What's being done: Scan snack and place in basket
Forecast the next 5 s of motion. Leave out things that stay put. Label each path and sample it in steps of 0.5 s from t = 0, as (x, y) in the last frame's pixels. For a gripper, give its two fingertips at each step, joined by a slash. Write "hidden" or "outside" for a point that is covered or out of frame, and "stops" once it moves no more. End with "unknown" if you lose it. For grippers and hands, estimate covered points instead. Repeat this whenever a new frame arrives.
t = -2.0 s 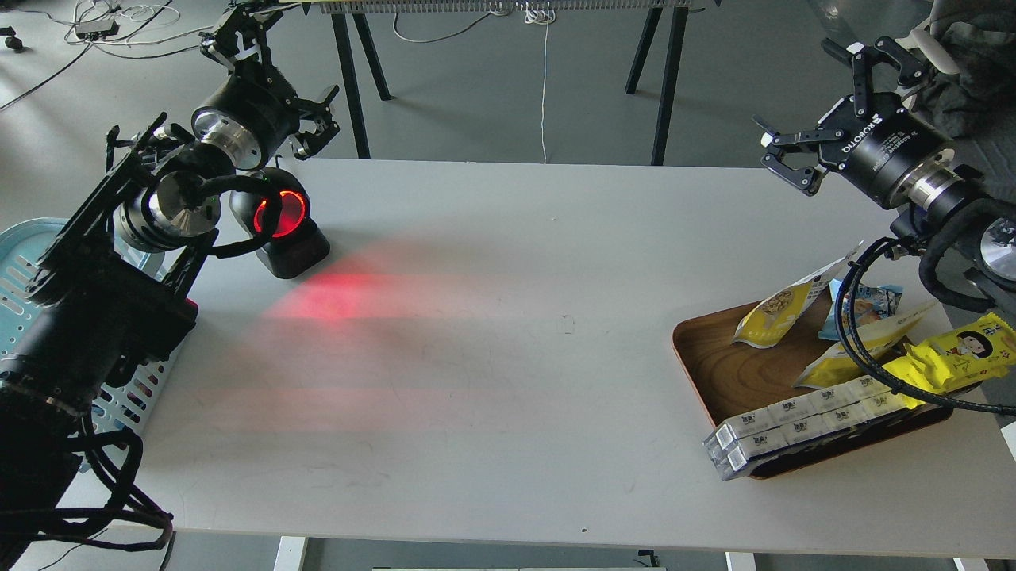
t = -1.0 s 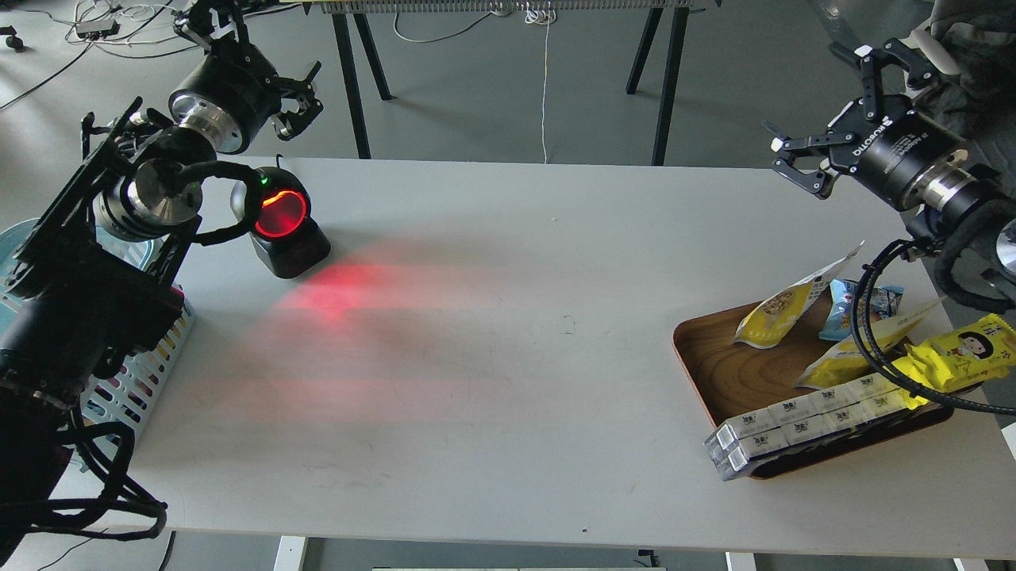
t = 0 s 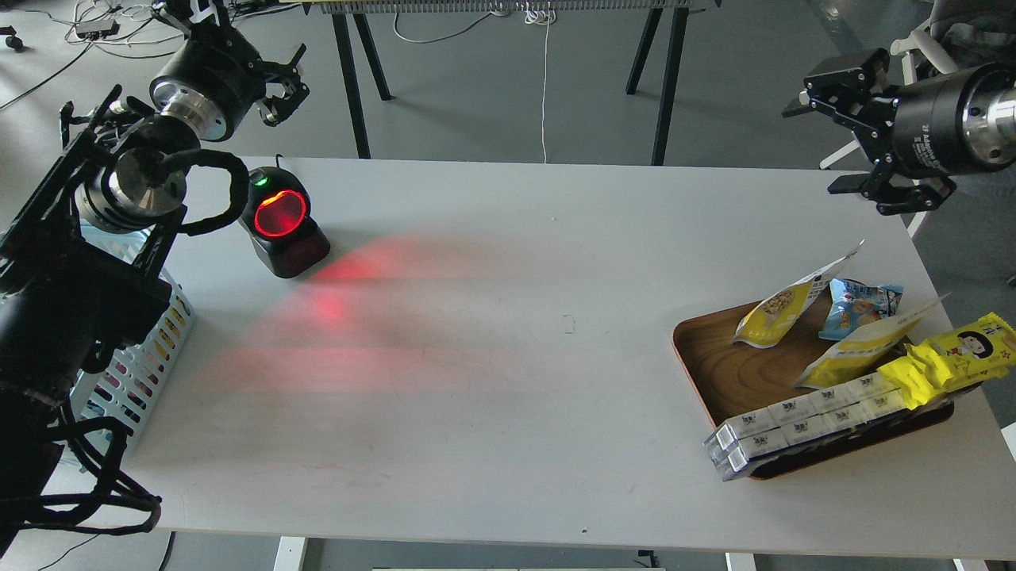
yellow and white snack pouch: (787, 306) (787, 306) (787, 306) (787, 306) (786, 304) (786, 284) (696, 153) (612, 144) (518, 256) (481, 345) (485, 336)
robot's left gripper: outside/(310, 61) (247, 1)/(308, 69) outside/(300, 66) outside/(279, 41) outside/(278, 41) outside/(272, 41) outside/(267, 57) outside/(256, 66) outside/(241, 61) stops
robot's right gripper: (798, 115)/(840, 186) (863, 147)/(933, 204) (840, 220)/(886, 283) (821, 241)/(849, 284) (821, 281)/(822, 281) (820, 249)/(820, 250) (775, 92)/(776, 93) (662, 71)/(662, 72) (542, 206)/(542, 206) (504, 305)/(504, 305) (507, 291)/(513, 302)

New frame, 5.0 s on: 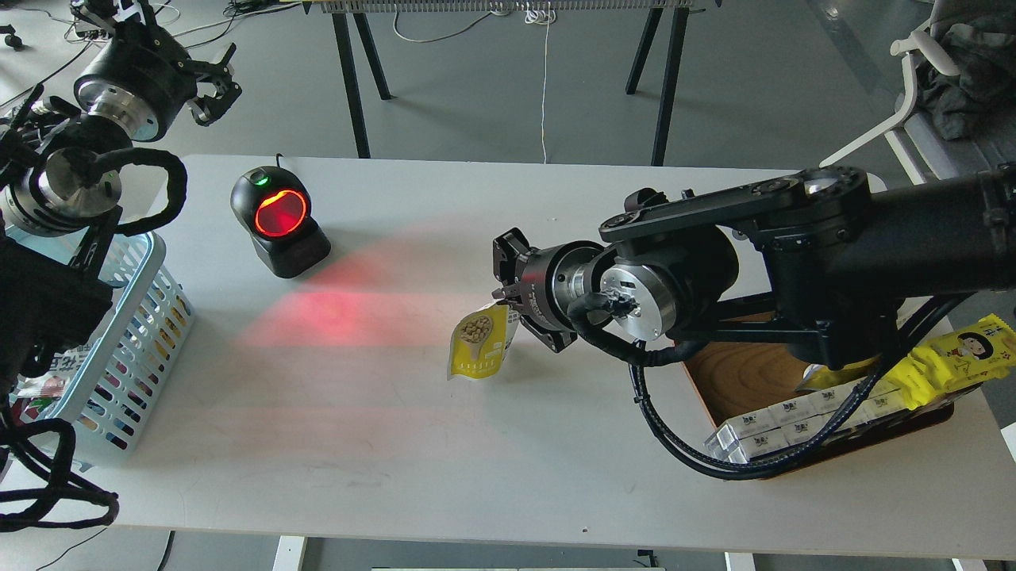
yellow and white snack pouch: (484, 336) (495, 319) (495, 319) (495, 319) (495, 319) (495, 319) (495, 319) (495, 319) (495, 319) (495, 316) (489, 295)
robot's left gripper: outside/(241, 60) outside/(231, 55) outside/(144, 25) outside outside/(89, 4) (385, 150)/(318, 115) (453, 274)/(399, 224) (475, 278)/(419, 231) (534, 292)/(478, 244) (501, 303)/(460, 272) (479, 301)/(478, 300)
robot's right gripper: (507, 292)/(512, 301) (497, 238)/(532, 302) (629, 30)/(631, 121) outside/(772, 65) (880, 21)/(804, 86) (893, 67)/(819, 127) (898, 77)/(825, 135) (894, 83)/(822, 140) (885, 87)/(815, 144) stops

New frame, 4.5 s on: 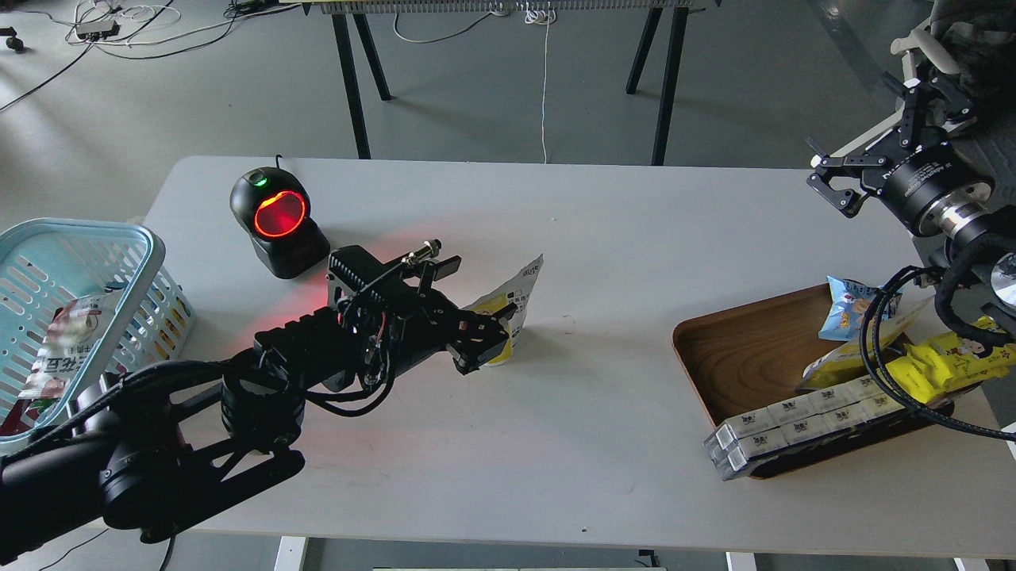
yellow and white snack pouch: (495, 316) (488, 293) (480, 269) (450, 246) (413, 254) (406, 252) (406, 251) (420, 235) (411, 225) (396, 230) (300, 97)
robot's left gripper: (497, 301)/(464, 276) (479, 303)/(478, 302) (484, 285)/(484, 285) (419, 230)/(419, 230) (389, 238)/(388, 238) (380, 234)/(380, 234) (382, 233)/(382, 233) (404, 206)/(404, 206) (388, 212)/(388, 212) (367, 216)/(366, 216) (266, 87)/(266, 86)
robot's right gripper: (878, 90)/(810, 147) (878, 90)/(809, 147) (880, 86)/(811, 143) (877, 84)/(807, 141) (869, 84)/(800, 140) (864, 85)/(795, 141) (853, 89)/(787, 145) stops

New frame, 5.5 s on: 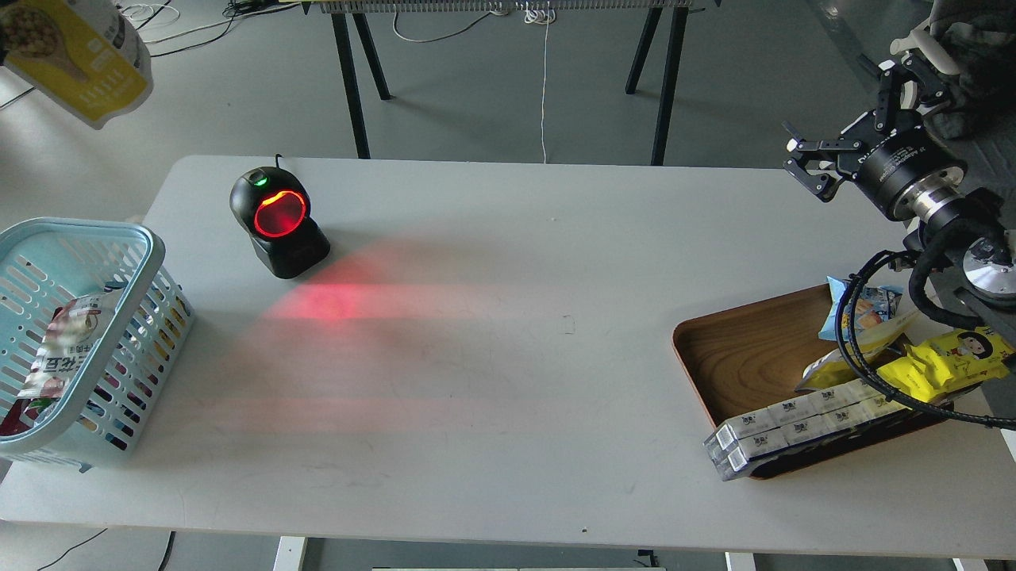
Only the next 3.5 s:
yellow and white snack pouch: (76, 49) (23, 141) (11, 280) (8, 320) (20, 372) stops
robot's left gripper: outside outside outside outside outside outside outside/(68, 13) (187, 3)/(248, 76)
robot's right gripper: (854, 73)/(786, 131) (855, 68)/(786, 127) (853, 70)/(785, 128) (852, 71)/(784, 129) (852, 71)/(784, 129) (849, 65)/(781, 124) (828, 48)/(760, 111) (857, 41)/(783, 106)

